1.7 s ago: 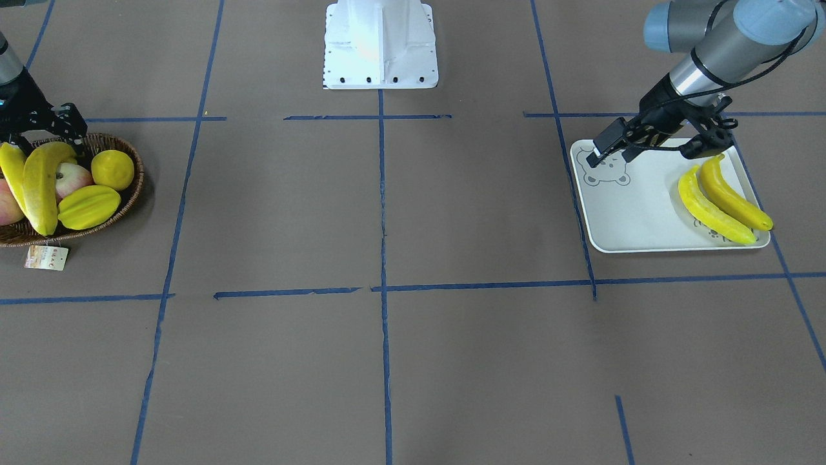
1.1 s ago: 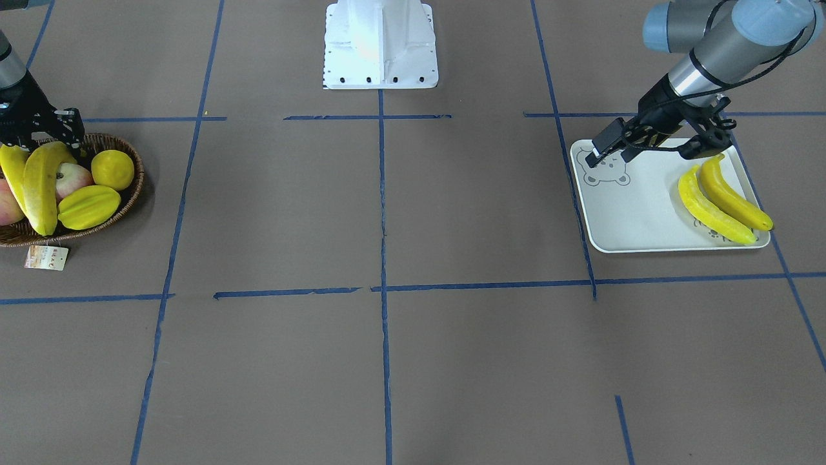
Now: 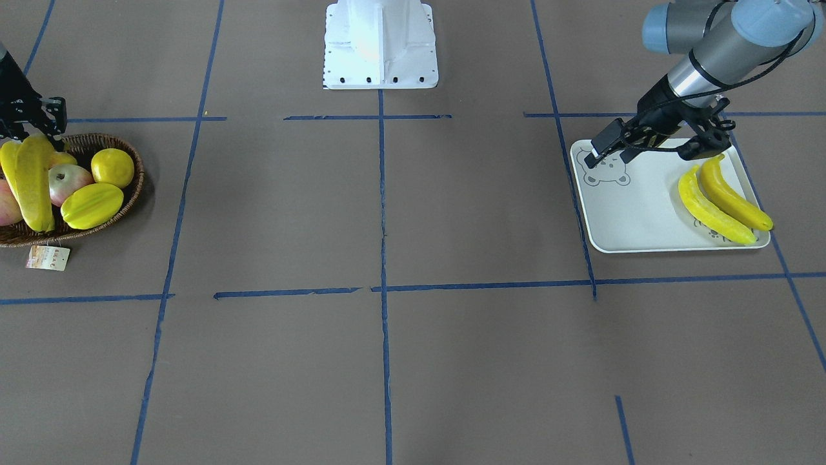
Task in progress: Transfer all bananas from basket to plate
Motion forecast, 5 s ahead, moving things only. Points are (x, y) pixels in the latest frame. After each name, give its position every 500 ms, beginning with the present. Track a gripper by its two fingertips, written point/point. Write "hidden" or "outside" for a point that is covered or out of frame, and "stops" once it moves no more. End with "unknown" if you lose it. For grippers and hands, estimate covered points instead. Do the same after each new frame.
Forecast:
yellow banana: (35, 181) (111, 186) (186, 192) (257, 183) (324, 157) (378, 141) (415, 134) (418, 133) (421, 133) (425, 132) (448, 133)
robot's left gripper: (619, 160)/(586, 164) (606, 162)/(573, 160) (580, 163)/(546, 159) (548, 157)/(517, 155) (510, 154)/(479, 154) (479, 151)/(448, 155) (449, 144)/(417, 146) (427, 144)/(406, 145) (424, 145)/(409, 146) (424, 145)/(413, 146) (435, 151)/(424, 152)
robot's right gripper: (60, 148)/(38, 151) (90, 150)/(68, 155) (188, 167)/(170, 175) (292, 141)/(275, 151) (378, 110)/(361, 121) (422, 101)/(406, 112) (440, 101)/(423, 112) (441, 101)/(424, 112) (441, 101)/(424, 112) (446, 91)/(415, 113) (431, 83)/(391, 112)

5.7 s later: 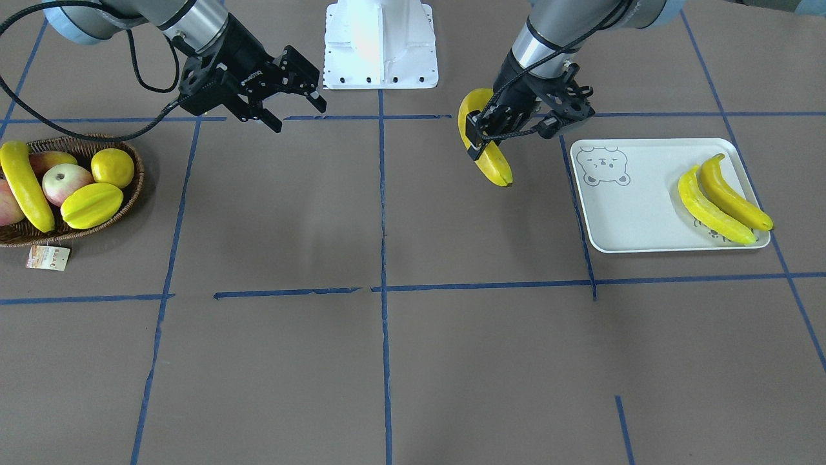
yellow banana: (481, 136) (540, 123) (597, 126) (653, 141) (677, 162) (684, 186) (690, 207) stops
robot's left gripper: (484, 152)/(471, 157) (551, 133)/(537, 139) (644, 135)/(631, 142) (680, 154)/(671, 164) (690, 180)/(682, 189) (696, 205)/(690, 215) (699, 217)/(692, 227) (700, 199)/(679, 221) (651, 180)/(616, 194) (585, 175)/(546, 183) (574, 169)/(535, 176)
robot's right gripper: (328, 110)/(287, 130) (261, 116)/(210, 126) (201, 105)/(143, 115) (196, 104)/(137, 114) (195, 104)/(137, 114) (196, 103)/(137, 113) (196, 103)/(137, 113) (190, 105)/(132, 114) (132, 93)/(70, 104) (80, 81)/(16, 92) (58, 113)/outside

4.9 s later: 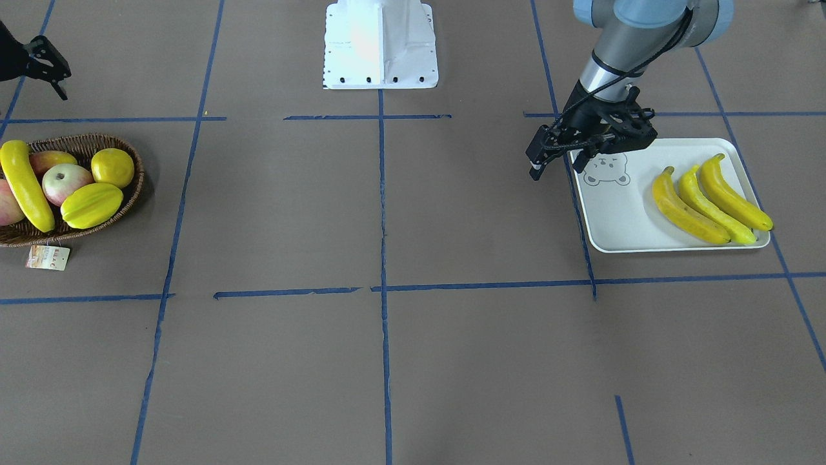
bright yellow banana: (25, 185) (25, 185) (25, 185) (25, 185) (25, 185) (25, 185) (22, 184) (46, 188) (88, 197) (181, 184) (278, 170)
robot's left gripper: (574, 170)/(535, 176) (574, 169)/(534, 174) (572, 166)/(532, 172) (571, 166)/(531, 171) (568, 164)/(529, 169) (568, 164)/(528, 169) (568, 164)/(529, 169) (562, 163)/(522, 167) (539, 157)/(498, 158) (508, 152)/(467, 151) (477, 146)/(440, 149)
robot's right gripper: (62, 101)/(2, 116) (41, 135)/outside (33, 154)/outside (36, 161)/outside (40, 160)/outside (40, 161)/(3, 172) (35, 161)/(13, 168) (39, 157)/(16, 165) (94, 169)/(73, 178) (197, 168)/(178, 178) (294, 149)/(278, 161)

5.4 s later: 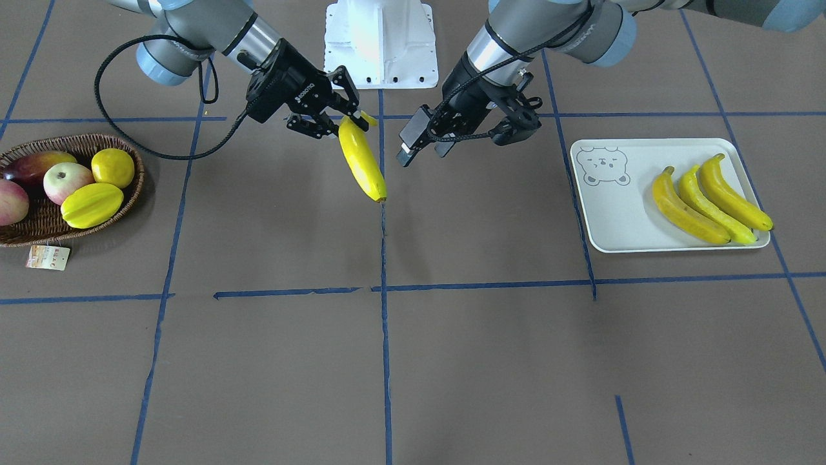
bright yellow banana: (361, 158) (371, 152) (380, 146) (391, 143) (411, 151) (479, 163) (557, 176) (617, 188) (637, 200) (656, 211) (656, 211)
robot's left gripper: (439, 153)/(404, 161) (418, 160)/(384, 170) (408, 156)/(378, 165) (398, 160)/(384, 164) (419, 170)/(406, 175) (496, 196)/(486, 204) (581, 202)/(571, 211) (650, 202)/(637, 210) (672, 203)/(659, 211) (683, 216)/(665, 228) (748, 205)/(705, 215)
robot's right gripper: (367, 132)/(353, 144) (393, 117)/(378, 130) (394, 115)/(380, 128) (396, 112)/(374, 132) (384, 114)/(348, 142) (314, 150)/(273, 170) (211, 179)/(165, 195) (90, 176)/(35, 195) (7, 162)/outside outside outside

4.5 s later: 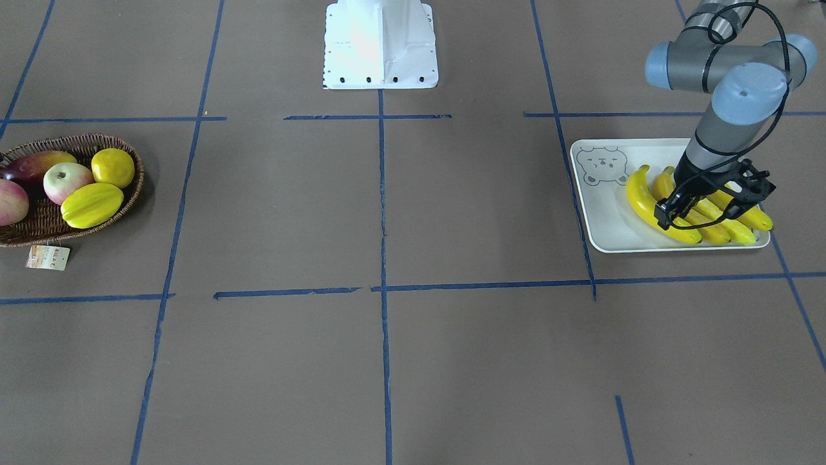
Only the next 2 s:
robot's left gripper: (681, 216)/(663, 227) (740, 207)/(699, 218) (821, 179)/(773, 173) outside/(820, 134) outside

